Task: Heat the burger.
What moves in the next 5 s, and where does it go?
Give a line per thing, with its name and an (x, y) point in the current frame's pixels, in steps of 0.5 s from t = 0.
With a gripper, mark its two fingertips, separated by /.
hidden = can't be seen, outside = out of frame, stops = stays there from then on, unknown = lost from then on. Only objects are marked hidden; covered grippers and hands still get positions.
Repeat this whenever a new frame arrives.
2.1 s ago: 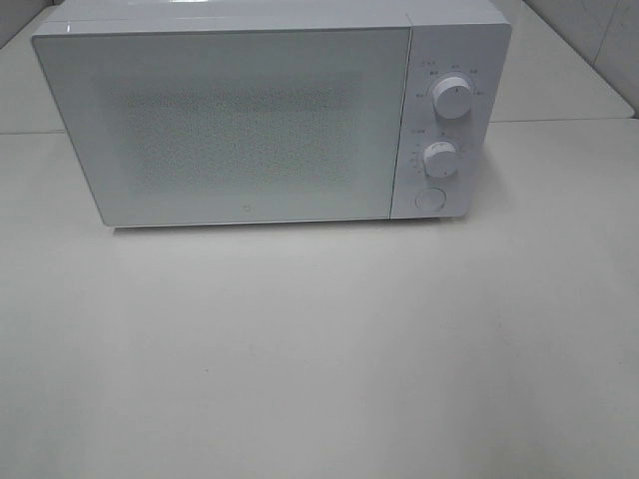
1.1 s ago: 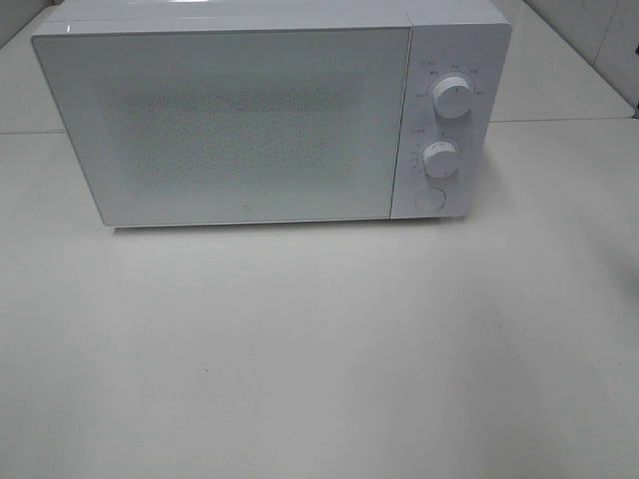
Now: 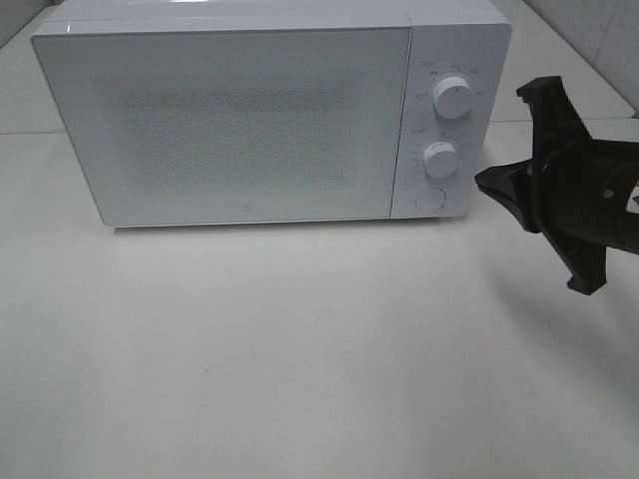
white microwave door: (236, 128) (236, 128) (236, 128) (236, 128) (236, 128) (236, 128) (236, 128) (236, 128) (236, 128) (236, 129) (210, 158)
right gripper: (477, 177)/(477, 183) (429, 198)/(430, 204) (431, 215)/(432, 221) (447, 228)/(448, 234) (441, 216)/(442, 222) (436, 199)/(437, 205) (437, 191)/(438, 197) (433, 194)/(434, 200) (428, 197)/(429, 203) (423, 196)/(424, 202) (423, 198)/(424, 204)

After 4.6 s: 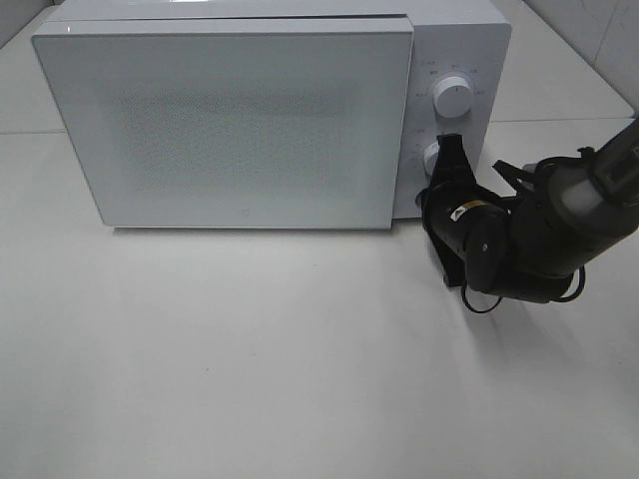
white microwave door: (236, 130) (204, 165) (171, 200) (146, 228) stops
right gripper: (421, 196)/(422, 202) (423, 198)/(424, 204) (425, 201)/(426, 207) (425, 198)/(430, 211) (420, 169)/(443, 220) (440, 203)/(466, 239) (487, 233)/(502, 249) (514, 248)/(535, 236) (521, 263)/(555, 210) (473, 239)/(502, 178) (385, 218)/(404, 158)

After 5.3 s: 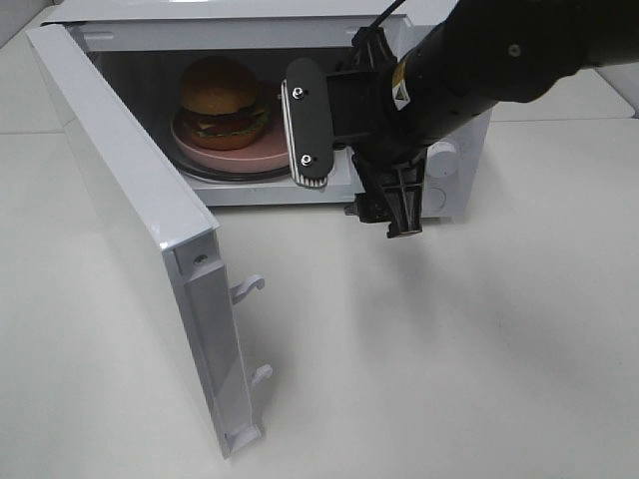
pink plate: (251, 127) (251, 127) (251, 127) (251, 127) (255, 129) (261, 131) (267, 133) (270, 137) (267, 139) (265, 144) (282, 169)
burger: (222, 104) (222, 104) (222, 104) (222, 104) (227, 105) (233, 106) (239, 108) (239, 113) (232, 112) (227, 120) (241, 146)
right gripper: (345, 210)/(360, 150) (302, 207)/(316, 146) (270, 199)/(287, 141) (262, 189)/(275, 141) (264, 183)/(274, 144) (267, 177)/(274, 147) (270, 171)/(274, 151) (273, 174)/(277, 155) (278, 177)/(282, 157) (288, 180)/(293, 161) (319, 201)/(324, 182)

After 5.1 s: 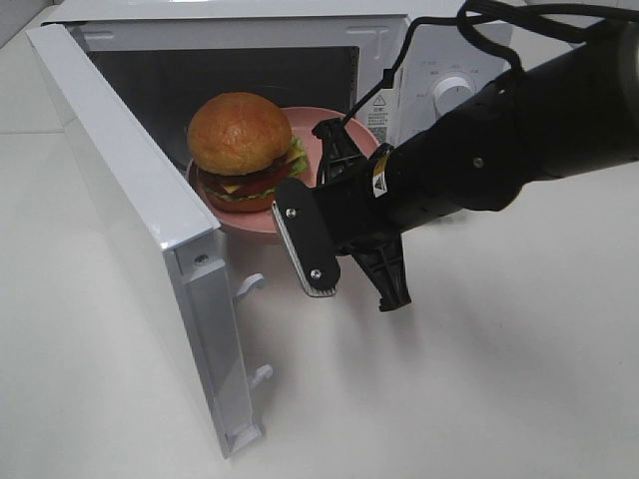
pink plate: (287, 175) (332, 183) (386, 198) (457, 211) (538, 224) (619, 237) hidden hidden hidden hidden hidden
burger: (245, 153) (291, 153) (342, 160) (419, 170) (514, 183) (608, 195) hidden hidden hidden hidden hidden
right gripper: (326, 207)/(332, 187) (379, 221)/(386, 201) (440, 254)/(451, 231) outside outside outside outside outside outside (624, 367)/(635, 344) (617, 374)/(631, 351)

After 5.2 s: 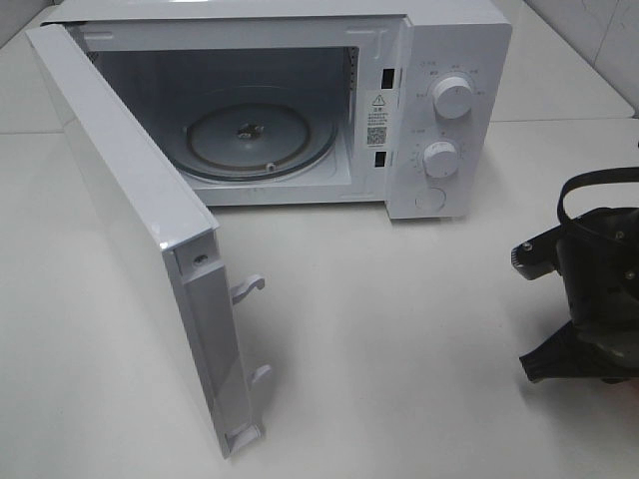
right gripper: (614, 377)/(630, 353) (576, 345)/(606, 327) (536, 311)/(561, 312) (514, 326)/(554, 341) (544, 331)/(605, 351) outside outside outside outside outside outside

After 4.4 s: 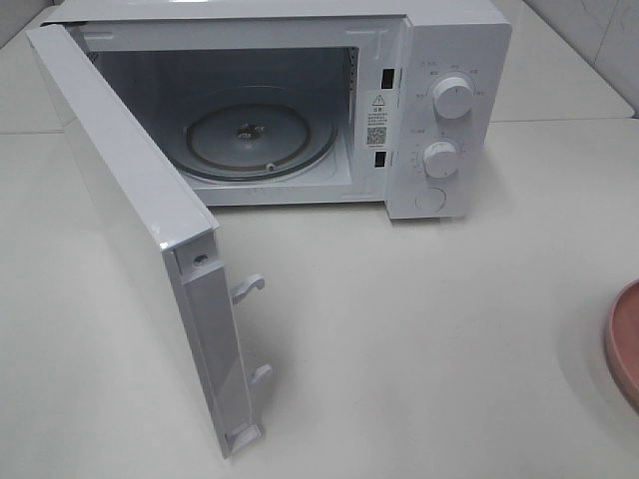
white microwave door: (146, 228) (146, 228) (146, 228) (146, 228) (146, 228) (146, 228) (146, 228) (148, 227) (174, 200) (205, 166) (236, 133)
left gripper: outside outside outside outside outside outside (15, 157)/(17, 201) (75, 172)/(79, 219) (137, 155)/(151, 197) (197, 129)/(221, 164) (257, 103)/(291, 131)

